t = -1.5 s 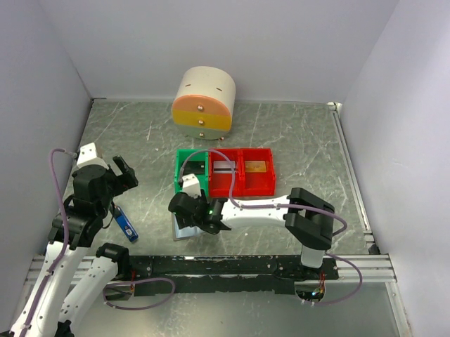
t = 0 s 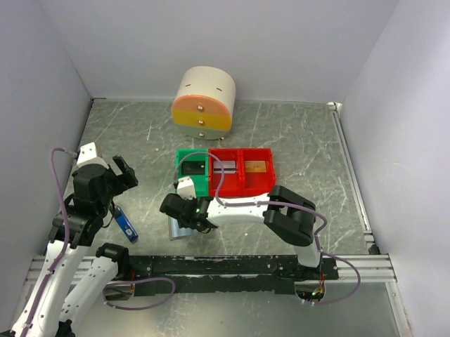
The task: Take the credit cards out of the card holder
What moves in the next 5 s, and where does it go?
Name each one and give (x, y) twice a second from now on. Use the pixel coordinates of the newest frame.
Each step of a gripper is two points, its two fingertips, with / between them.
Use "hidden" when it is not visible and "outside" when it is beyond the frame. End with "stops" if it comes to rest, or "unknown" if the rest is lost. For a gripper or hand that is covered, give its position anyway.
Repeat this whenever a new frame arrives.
robot's left gripper: (107, 179)/(132, 169) (107, 179)/(132, 169) (107, 179)/(132, 169) (107, 179)/(132, 169) (107, 179)/(132, 169) (107, 179)/(132, 170) (120, 178)/(144, 171) (167, 205)/(181, 201) (179, 224)/(192, 220) (183, 223)/(195, 218) (183, 225)/(196, 219)
robot's right gripper: (183, 219)/(190, 217) (178, 222)/(193, 216) (171, 217)/(187, 211) (175, 220)/(190, 215) (176, 219)/(191, 215) (182, 215)/(189, 213) (193, 219)/(195, 219) (198, 222)/(200, 223) stops

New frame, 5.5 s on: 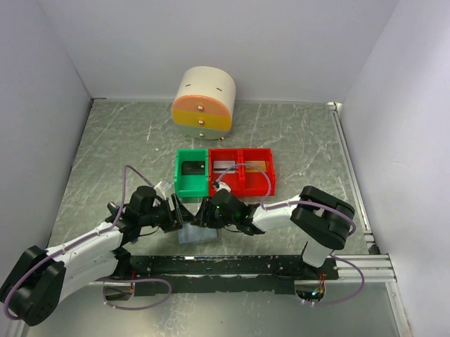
robot's left gripper: (186, 226)/(197, 220) (187, 227)/(197, 221) (187, 227)/(197, 221) (193, 220)/(203, 215) (204, 229)/(216, 225) (211, 231)/(222, 228) (207, 215)/(220, 214) (169, 215)/(184, 209) (163, 223)/(176, 215) (164, 222)/(176, 214) (161, 222)/(173, 214)
robot's right gripper: (191, 223)/(198, 224) (191, 223)/(201, 224) (200, 219)/(211, 220) (226, 207)/(238, 211) (233, 206)/(246, 210) (234, 207)/(246, 212) (230, 207)/(242, 211) (206, 212)/(216, 210) (192, 225)/(201, 222) (188, 229)/(203, 223) (191, 229)/(203, 223)

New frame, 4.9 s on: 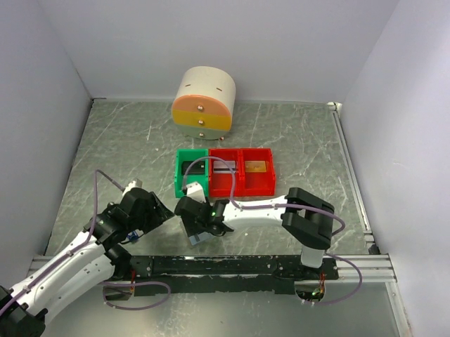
robot's left gripper: (161, 222)/(173, 213) (165, 222)/(178, 215) (168, 221)/(180, 214) (168, 220)/(180, 214) (170, 221)/(182, 215) (164, 221)/(176, 214) (170, 220)/(182, 214) (183, 224)/(193, 217) (189, 221)/(196, 214) (187, 217)/(194, 210) (182, 224)/(188, 217)

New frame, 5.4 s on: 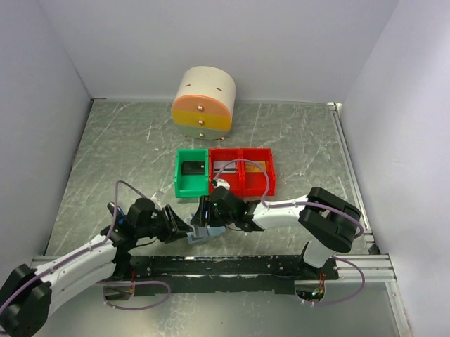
robot's left gripper: (186, 234)/(192, 229) (193, 234)/(199, 230) (195, 229)/(197, 228) (195, 230)/(197, 229) (202, 224)/(205, 222) (216, 226)/(226, 224) (204, 215)/(219, 213) (183, 214)/(199, 208) (185, 213)/(201, 208) (200, 226)/(213, 224) (210, 229)/(219, 227)
robot's right gripper: (193, 222)/(204, 222) (193, 222)/(204, 222) (194, 222)/(207, 222) (204, 212)/(219, 212) (216, 216)/(232, 218) (227, 211)/(241, 215) (222, 210)/(233, 213) (207, 212)/(216, 212) (207, 217)/(217, 218) (214, 220)/(222, 222) (218, 220)/(225, 222)

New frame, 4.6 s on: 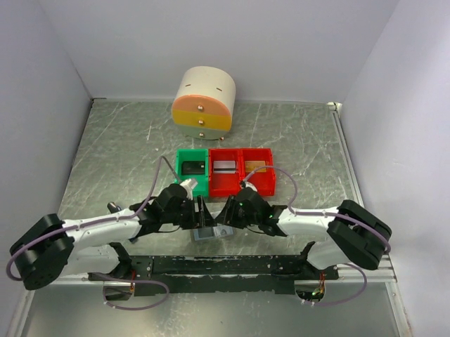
silver credit card: (221, 223) (221, 223) (220, 223) (220, 223) (219, 223) (219, 223) (218, 223) (217, 223) (216, 223) (213, 223) (212, 223)
robot's left gripper: (204, 226)/(217, 224) (210, 229)/(219, 227) (212, 229)/(221, 226) (212, 228)/(220, 225) (212, 228)/(217, 227) (213, 228)/(215, 228) (214, 229)/(216, 228) (213, 228)/(214, 228) (212, 228)/(215, 227) stops

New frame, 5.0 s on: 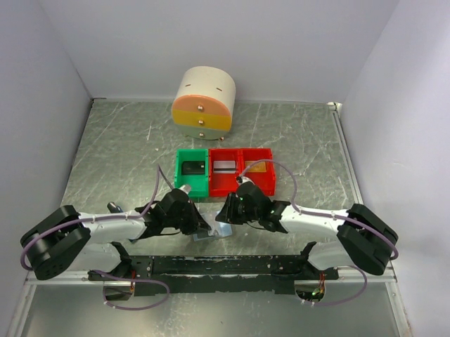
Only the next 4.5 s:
silver credit card: (212, 223) (212, 223) (210, 223) (207, 223) (196, 217) (189, 211) (197, 207) (195, 199) (201, 201) (202, 201)
robot's left gripper: (210, 229)/(210, 228) (208, 230)/(211, 229) (211, 227)/(214, 226) (210, 226)/(210, 226) (198, 220)/(198, 220) (187, 213)/(187, 213) (198, 208)/(198, 208) (193, 202)/(193, 202) (201, 206)/(201, 206) (200, 203)/(200, 203)
robot's right gripper: (216, 218)/(221, 219) (217, 221)/(221, 222) (217, 221)/(221, 223) (217, 221)/(222, 222) (219, 218)/(224, 219) (208, 220)/(212, 221) (214, 210)/(223, 210) (232, 192)/(246, 195) (221, 196)/(225, 195) (205, 207)/(207, 206)

